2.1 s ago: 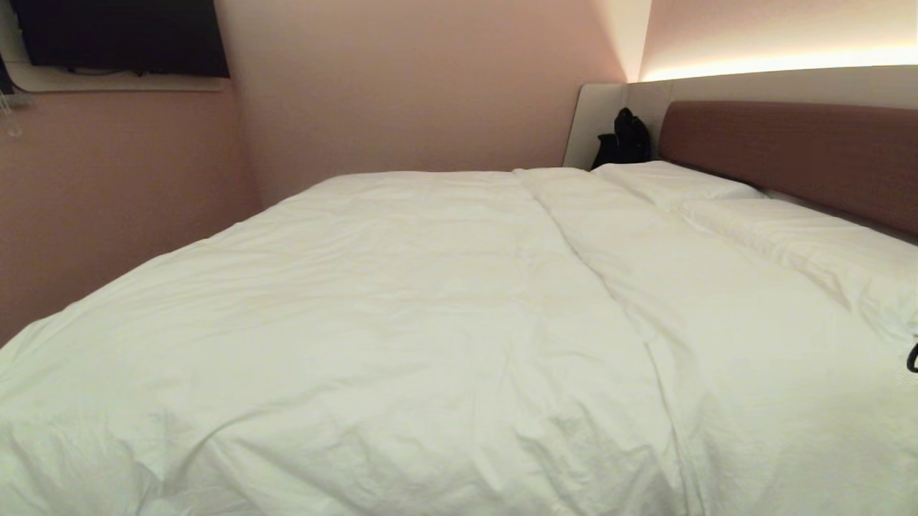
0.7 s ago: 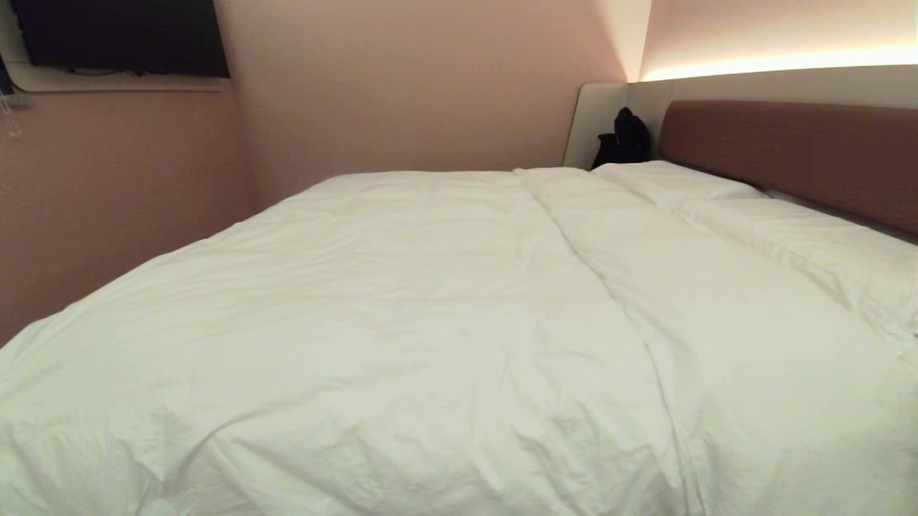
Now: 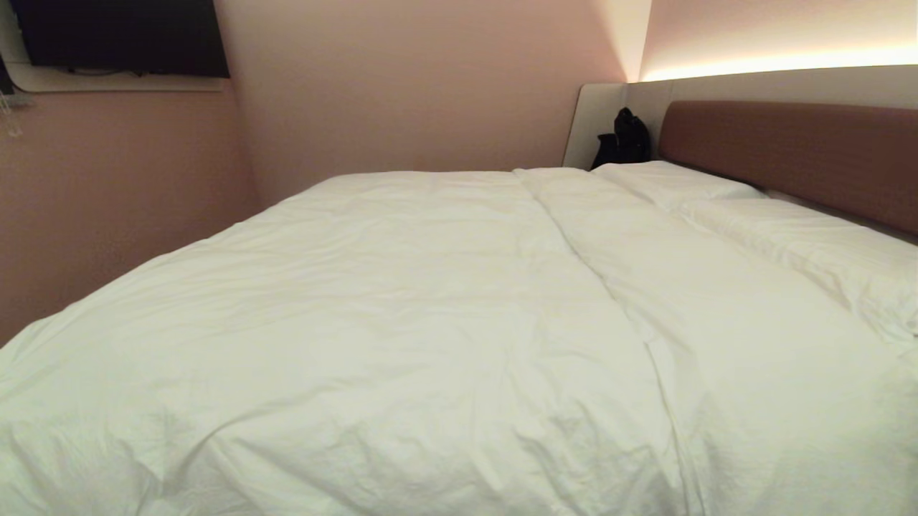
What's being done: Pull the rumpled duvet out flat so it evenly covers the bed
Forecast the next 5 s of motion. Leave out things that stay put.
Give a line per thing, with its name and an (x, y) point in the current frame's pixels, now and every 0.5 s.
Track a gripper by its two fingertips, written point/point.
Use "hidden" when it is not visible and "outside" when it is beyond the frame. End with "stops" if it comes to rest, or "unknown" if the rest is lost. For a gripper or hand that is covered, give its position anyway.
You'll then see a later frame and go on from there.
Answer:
robot's right gripper: outside outside outside outside outside (903, 391)/outside (877, 381)/(901, 391) (868, 378)/(888, 387) (868, 380)/(885, 388) (861, 385)/(876, 392) (853, 388)/(869, 394)

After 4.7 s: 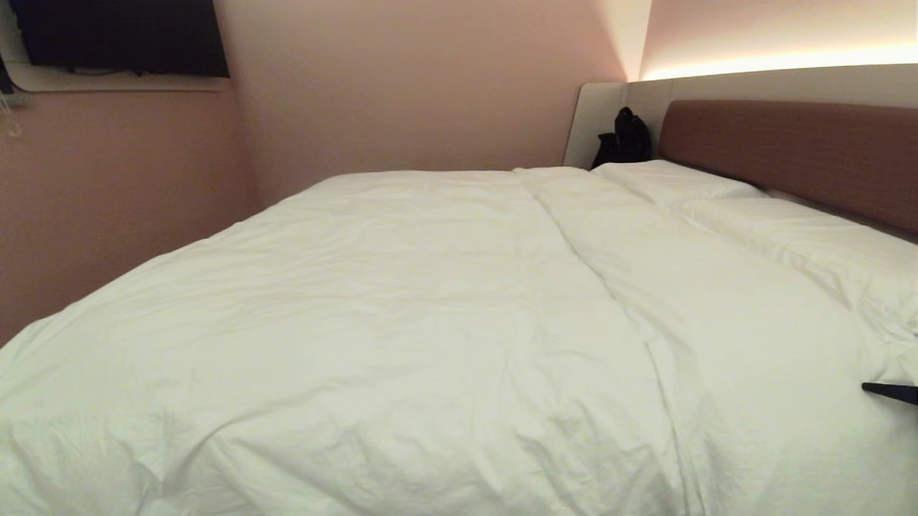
robot's right gripper: (857, 387)/(873, 393) (854, 387)/(870, 393) (857, 387)/(873, 393) (859, 387)/(875, 394) (862, 388)/(871, 392) (866, 391)/(866, 391) (867, 392)/(867, 392) (882, 396)/(882, 396) (892, 401)/(892, 401) stops

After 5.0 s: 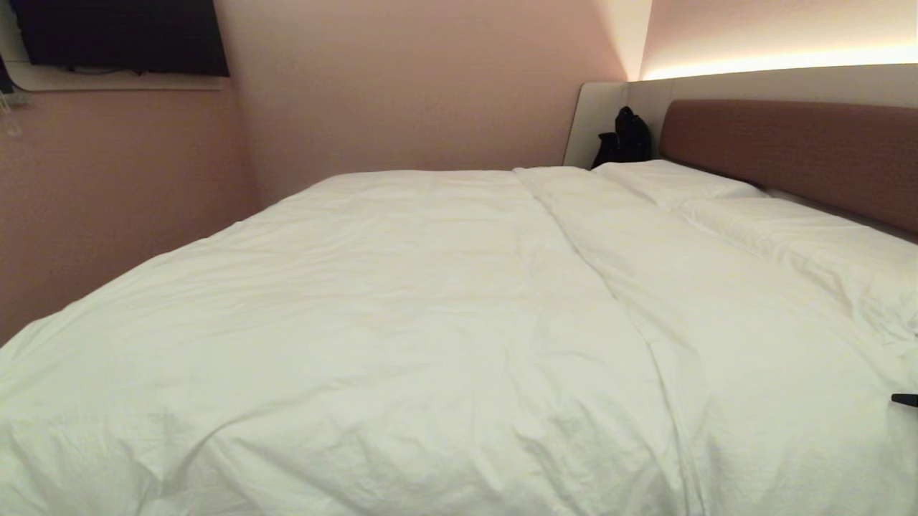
robot's right gripper: (890, 400)/(897, 406) (895, 389)/(908, 399) outside outside outside outside outside outside (909, 342)/(909, 342) outside outside

